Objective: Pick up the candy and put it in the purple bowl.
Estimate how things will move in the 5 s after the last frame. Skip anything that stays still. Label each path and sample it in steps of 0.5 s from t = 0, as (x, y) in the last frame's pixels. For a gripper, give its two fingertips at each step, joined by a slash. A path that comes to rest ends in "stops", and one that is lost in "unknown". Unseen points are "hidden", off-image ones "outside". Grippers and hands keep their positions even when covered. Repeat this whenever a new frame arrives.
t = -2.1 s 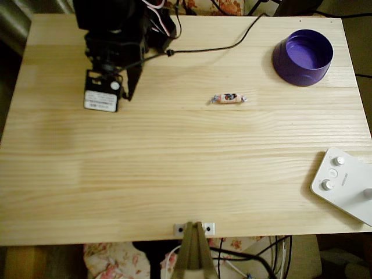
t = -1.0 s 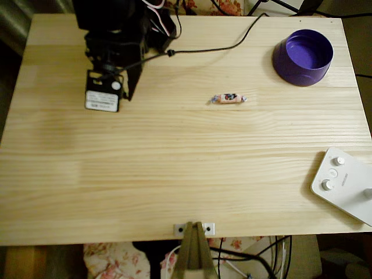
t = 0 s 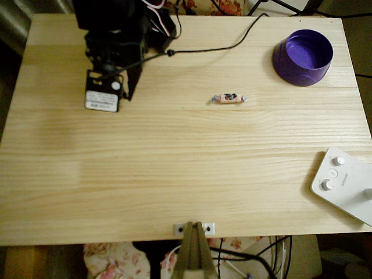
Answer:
gripper: (129, 100)/(129, 100) (130, 100)/(130, 100) (130, 100)/(130, 100) (130, 100)/(130, 100) (130, 100)/(130, 100) (130, 100)/(130, 100) (130, 100)/(130, 100) (132, 101)/(132, 101) (126, 101)/(126, 101) (146, 84)/(146, 84) (192, 59)/(192, 59)

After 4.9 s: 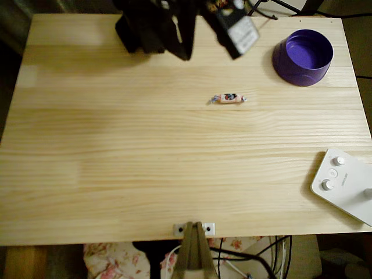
gripper: (187, 62)/(187, 62) (213, 46)/(211, 50) (230, 51)/(225, 65) (231, 65)/(225, 80) (232, 78)/(226, 93) (233, 83)/(227, 98) (228, 91)/(223, 105) (228, 91)/(222, 105) (227, 93)/(221, 107) (228, 96)/(223, 107) (228, 96)/(225, 102)

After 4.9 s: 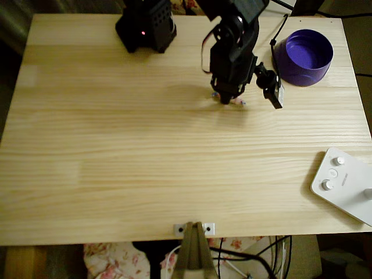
pink wrapped candy: (229, 99) (224, 95) (224, 88) (251, 71) (289, 36) (319, 9) (330, 9) (335, 20) (328, 30) (319, 40) (311, 50)
gripper: (228, 96)/(225, 102) (225, 93)/(222, 99) (223, 86)/(220, 93) (248, 71)/(245, 78) (285, 36)/(283, 44) (315, 8)/(314, 17) outside/(333, 7) (337, 16)/(338, 24) (330, 24)/(331, 31) (325, 30)/(326, 39) (321, 34)/(323, 45)

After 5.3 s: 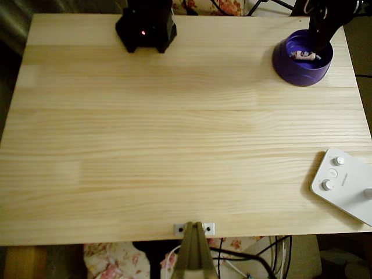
gripper: (317, 36)/(318, 48) (319, 34)/(319, 39) (290, 55)/(290, 55) (225, 98)/(225, 98) (146, 123)/(146, 123) (126, 111)/(126, 111) (120, 109)/(120, 109) (124, 106)/(124, 106) stops

